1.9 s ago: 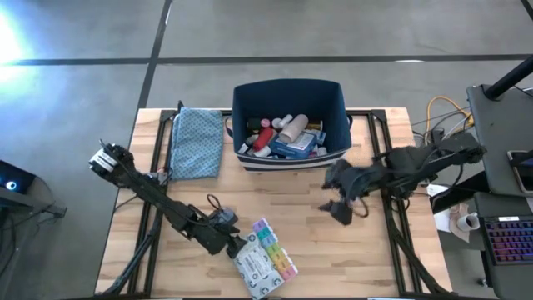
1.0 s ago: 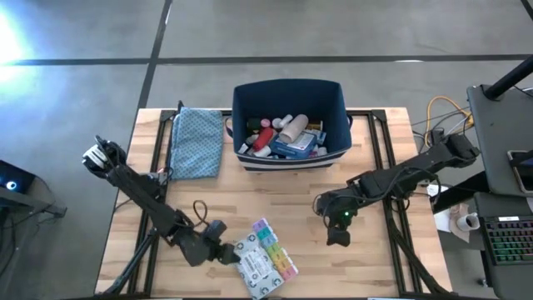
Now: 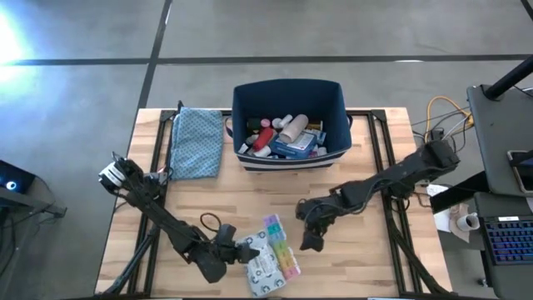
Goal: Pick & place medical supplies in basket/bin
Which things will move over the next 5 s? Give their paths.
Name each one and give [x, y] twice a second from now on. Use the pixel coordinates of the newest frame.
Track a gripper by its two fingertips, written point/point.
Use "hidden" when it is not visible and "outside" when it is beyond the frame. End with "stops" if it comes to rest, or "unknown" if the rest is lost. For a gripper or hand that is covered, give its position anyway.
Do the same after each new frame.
white patterned packet: [261, 264] [261, 264] [260, 267] [260, 264] [262, 252] [262, 249] [264, 244] stops
rainbow pill organizer: [281, 247] [281, 247] [281, 251] [283, 257] [288, 256] [293, 252] [301, 246] [301, 246] [301, 246] [301, 246] [306, 247]
robot's left gripper: [251, 253]/[259, 254] [238, 265]/[248, 268] [243, 264]/[253, 268] [246, 260]/[255, 265] [249, 251]/[258, 257] [251, 246]/[260, 252] [251, 246]/[260, 252] [251, 246]/[259, 252] [251, 240]/[260, 246] stops
robot's right gripper: [301, 249]/[305, 236] [284, 253]/[291, 243] [265, 260]/[274, 249] [260, 269]/[270, 258] [263, 258]/[272, 244] [262, 248]/[271, 233] [266, 256]/[273, 240] [269, 264]/[271, 248] [272, 247]/[278, 231] [267, 229]/[276, 217] [269, 242]/[276, 233]

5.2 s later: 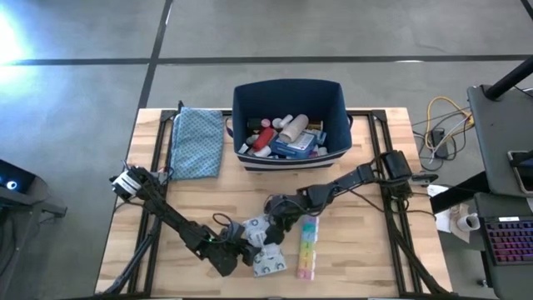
white patterned packet: [264, 246] [269, 244] [272, 240] [266, 200] [290, 155] [303, 126] [301, 121] stops
robot's left gripper: [251, 239]/[260, 245] [257, 238]/[265, 244] [257, 238]/[265, 245] [252, 250]/[259, 259] [257, 240]/[265, 247] [259, 237]/[267, 242] [259, 236]/[267, 241] [260, 240]/[267, 247] [269, 235]/[275, 244] [281, 235]/[287, 244] [295, 251]/[301, 261]
robot's right gripper: [264, 244]/[271, 235] [265, 244]/[272, 233] [266, 238]/[269, 232] [263, 199]/[265, 191] [299, 113]/[306, 109] [293, 124]/[302, 116] [301, 115]/[313, 102] [339, 194]/[351, 182] [327, 236]/[340, 230] [310, 237]/[322, 234] [296, 238]/[307, 233]

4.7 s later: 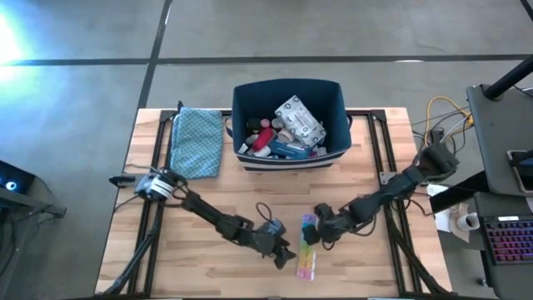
rainbow pill organizer: [308, 247] [303, 246] [302, 245] [303, 244] [304, 243] [308, 237] [299, 198] [309, 116] [312, 112] [313, 127] [313, 127]
robot's left gripper: [289, 245]/[295, 254] [291, 251]/[297, 261] [287, 251]/[293, 262] [274, 255]/[280, 267] [258, 258]/[265, 270] [247, 263]/[253, 274] [246, 262]/[253, 273] [251, 258]/[258, 266] [261, 242]/[269, 249] [265, 208]/[272, 218] [277, 196]/[278, 208]
robot's right gripper: [304, 238]/[317, 234] [290, 240]/[298, 233] [299, 244]/[307, 234] [298, 247]/[309, 234] [295, 252]/[307, 237] [302, 242]/[310, 232] [285, 219]/[292, 209] [306, 103]/[316, 95] [307, 118]/[318, 105] [331, 130]/[335, 111] [380, 157]/[369, 136]

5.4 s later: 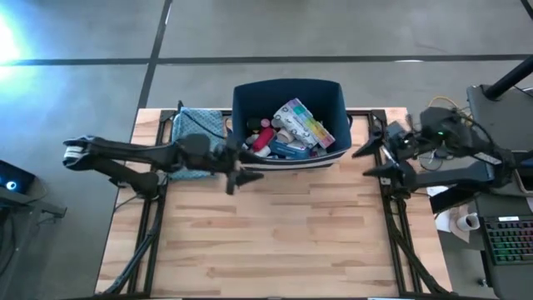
robot's left gripper: [267, 164]/[267, 177] [225, 147]/[225, 157] [207, 154]/[205, 164] [214, 166]/[213, 173] [215, 169]/[216, 176] [213, 164]/[212, 171] [215, 167]/[215, 174] [216, 171]/[218, 178] [217, 174]/[219, 180] stops
robot's right gripper: [364, 175]/[353, 159] [387, 165]/[379, 148] [360, 173]/[353, 157] [342, 183]/[336, 171] stops

